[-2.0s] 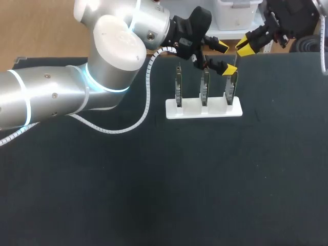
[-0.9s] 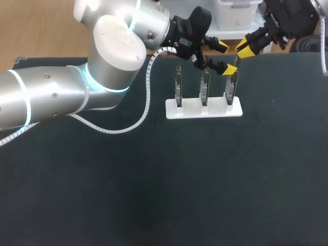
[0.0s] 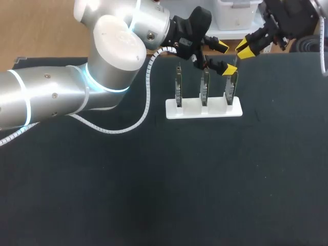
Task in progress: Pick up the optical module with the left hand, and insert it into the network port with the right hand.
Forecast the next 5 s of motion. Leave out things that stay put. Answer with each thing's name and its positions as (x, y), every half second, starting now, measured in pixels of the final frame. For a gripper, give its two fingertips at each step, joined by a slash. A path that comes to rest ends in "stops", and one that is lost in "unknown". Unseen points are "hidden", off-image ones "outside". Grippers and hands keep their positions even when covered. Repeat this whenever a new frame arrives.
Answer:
robot's right gripper: (239, 55)/(237, 52) (239, 55)/(237, 51) (238, 56)/(236, 52) (238, 58)/(237, 55) (238, 59)/(237, 56) (238, 61)/(237, 58) (241, 64)/(236, 52) (253, 66)/(245, 46) (254, 60)/(250, 51) (246, 53)/(245, 52) (236, 56)/(236, 56)

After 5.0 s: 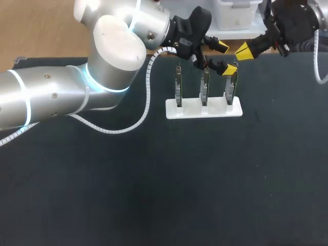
robot's left gripper: (226, 50)/(233, 70) (226, 51)/(233, 70) (226, 50)/(233, 70) (226, 50)/(233, 70) (226, 50)/(233, 70) (226, 50)/(233, 70) (226, 50)/(233, 70) (226, 50)/(233, 70) (226, 50)/(233, 70) (226, 50)/(233, 70) (229, 38)/(236, 59)
robot's right gripper: (236, 56)/(236, 56) (235, 58)/(235, 58) (235, 59)/(235, 58) (234, 60)/(234, 60) (235, 61)/(234, 61) (234, 63)/(234, 63) (234, 64)/(234, 64) (234, 65)/(234, 65) (234, 65)/(234, 65) (235, 56)/(235, 56) (247, 47)/(247, 47)

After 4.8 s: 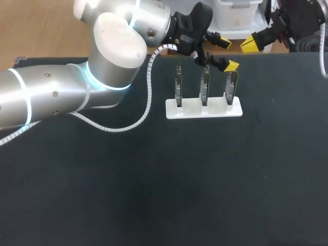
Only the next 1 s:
robot's left gripper: (228, 46)/(235, 66) (221, 21)/(230, 43) (207, 10)/(219, 34)
robot's right gripper: (242, 49)/(242, 49) (253, 46)/(253, 46) (258, 47)/(258, 45)

